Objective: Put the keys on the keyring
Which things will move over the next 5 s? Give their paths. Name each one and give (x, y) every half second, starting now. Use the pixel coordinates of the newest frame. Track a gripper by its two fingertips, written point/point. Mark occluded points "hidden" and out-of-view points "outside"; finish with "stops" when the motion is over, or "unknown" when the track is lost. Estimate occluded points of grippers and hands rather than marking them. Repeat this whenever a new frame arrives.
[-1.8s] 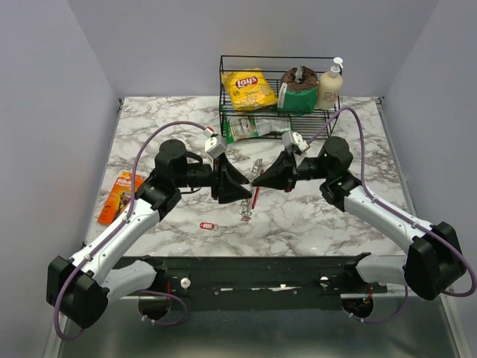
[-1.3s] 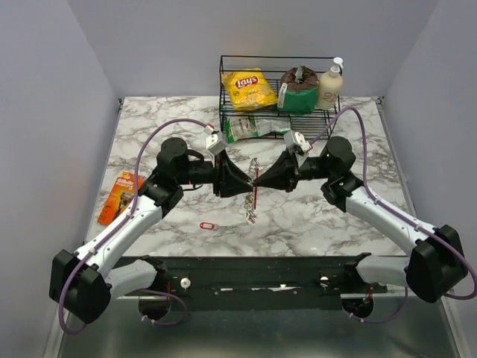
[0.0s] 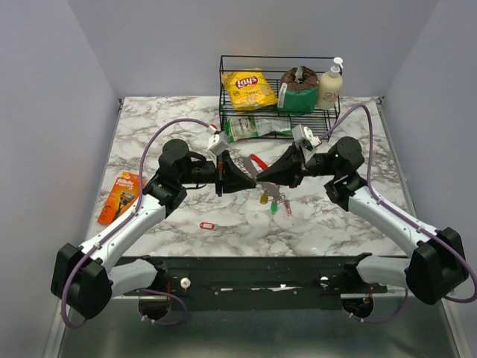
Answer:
metal keyring holder with red handle and tagged keys: (265, 181) (262, 183) (260, 186) (256, 186) (259, 187) (257, 189) (253, 188) (252, 187) stops
robot's right gripper: (256, 177)/(256, 177) (254, 178)/(254, 178) (254, 175)/(254, 175) (252, 176)/(252, 176) (252, 175)/(252, 175) (256, 179)/(255, 164) (257, 184)/(255, 177) stops

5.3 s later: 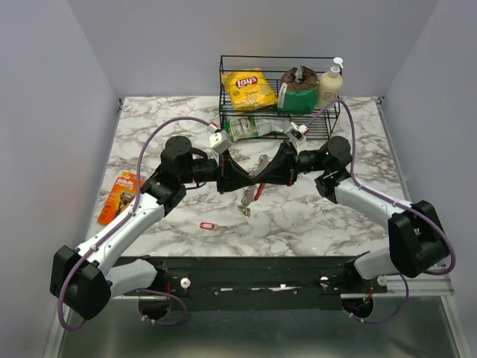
metal keyring holder with red handle and tagged keys: (255, 184) (256, 184) (254, 186) (254, 190) (250, 186) (250, 186) (253, 186) (254, 186) (256, 186) (262, 194) (266, 227)
robot's left gripper: (255, 179)/(256, 181) (256, 181)/(256, 181) (253, 183)/(253, 185) (251, 185)/(251, 185) (249, 181)/(249, 181) (252, 180)/(252, 180) (253, 181)/(253, 181) (254, 182)/(254, 182) (254, 182)/(254, 182) (256, 184)/(257, 190) (255, 190)/(256, 195)

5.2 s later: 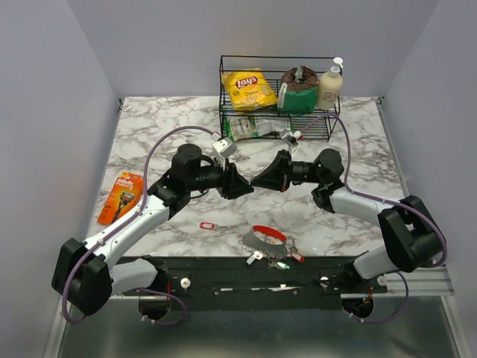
metal keyring holder with red handle and tagged keys: (268, 242) (268, 242) (268, 242) (268, 242) (268, 242) (268, 242) (268, 242) (268, 242) (269, 238) (270, 233) (270, 233)
robot's left gripper: (249, 182)/(254, 188) (239, 189)/(249, 193) (223, 178)/(236, 178) (216, 174)/(229, 173) (216, 176)/(228, 176) (227, 181)/(228, 181) (258, 224)/(258, 224) (260, 232)/(260, 232) (263, 222)/(263, 222) (265, 214)/(265, 214) (266, 211)/(266, 211)
robot's right gripper: (251, 181)/(251, 181) (257, 204)/(260, 200) (254, 226)/(263, 218) (248, 227)/(257, 218) (254, 227)/(265, 219) (259, 229)/(270, 222) (271, 207)/(287, 204) (283, 199)/(300, 199) (285, 198)/(301, 198) (284, 200)/(300, 200) (281, 202)/(296, 201)

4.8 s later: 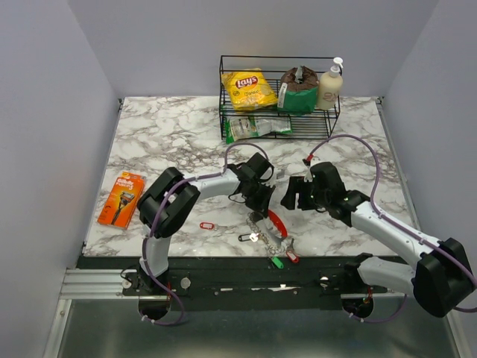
metal keyring holder with red handle and tagged keys: (270, 233) (270, 233) (270, 233) (268, 232) (262, 230) (262, 230) (262, 230) (262, 230) (263, 229) (263, 225) (260, 217)
robot's left gripper: (266, 214)/(266, 214) (260, 197)/(264, 200) (243, 176)/(257, 181) (236, 179)/(250, 184) (232, 180)/(247, 185) (229, 184)/(243, 188) (235, 217)/(244, 220) (248, 232)/(254, 234) (251, 237)/(254, 238) (253, 229)/(253, 229) (253, 221)/(253, 221)
robot's right gripper: (282, 201)/(298, 200) (278, 205)/(293, 203) (271, 217)/(286, 212) (272, 218)/(278, 216) (273, 216)/(273, 216) (270, 221)/(276, 218) (261, 220)/(272, 215) (262, 210)/(273, 206) (263, 209)/(274, 205) (262, 207)/(272, 204) (263, 210)/(267, 203)

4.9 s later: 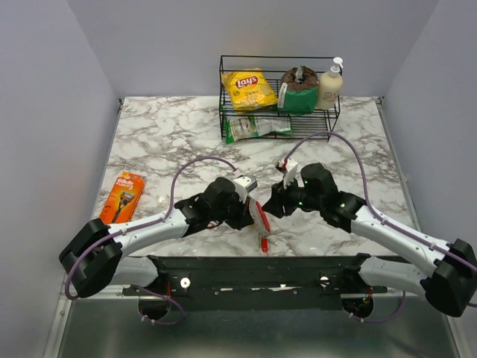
metal keyring holder with red handle and tagged keys: (259, 220) (260, 208) (264, 212) (264, 214) (265, 214) (261, 225) stops
robot's left gripper: (254, 221)/(254, 221) (256, 218)/(256, 218) (259, 220)/(259, 220) (260, 221)/(260, 221) (259, 221)/(259, 221) (253, 214)/(258, 221) (250, 213)/(257, 220) (244, 234)/(251, 240) (250, 241)/(257, 247) (252, 237)/(260, 243) (252, 234)/(259, 240)
robot's right gripper: (262, 207)/(268, 201) (260, 224)/(260, 220) (260, 223)/(261, 219) (260, 219)/(261, 215) (258, 218)/(258, 218) (258, 218)/(258, 218) (258, 212)/(258, 212) (261, 214)/(265, 209) (266, 207)/(271, 203) stops

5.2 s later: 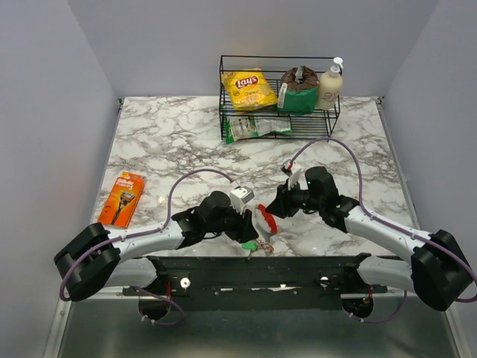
metal keyring holder with red handle and tagged keys: (260, 227) (260, 227) (260, 227) (260, 227) (260, 227) (261, 225) (261, 219) (250, 209) (224, 185) (197, 178) (171, 171)
robot's left gripper: (252, 229)/(259, 235) (256, 231)/(262, 237) (255, 233)/(262, 239) (254, 235)/(258, 239) (254, 238)/(258, 241) (255, 238)/(255, 238) (256, 226)/(256, 226) (245, 209)/(245, 209) (219, 168)/(219, 168) (164, 159)/(164, 159) (154, 164)/(154, 164)
robot's right gripper: (266, 209)/(270, 205) (268, 209)/(273, 206) (269, 209)/(274, 206) (269, 209)/(274, 206) (269, 209)/(273, 205) (268, 210)/(273, 206) (267, 212)/(272, 203) (266, 215)/(272, 198) (252, 207)/(259, 192) (218, 221)/(231, 205) (199, 234)/(213, 218)

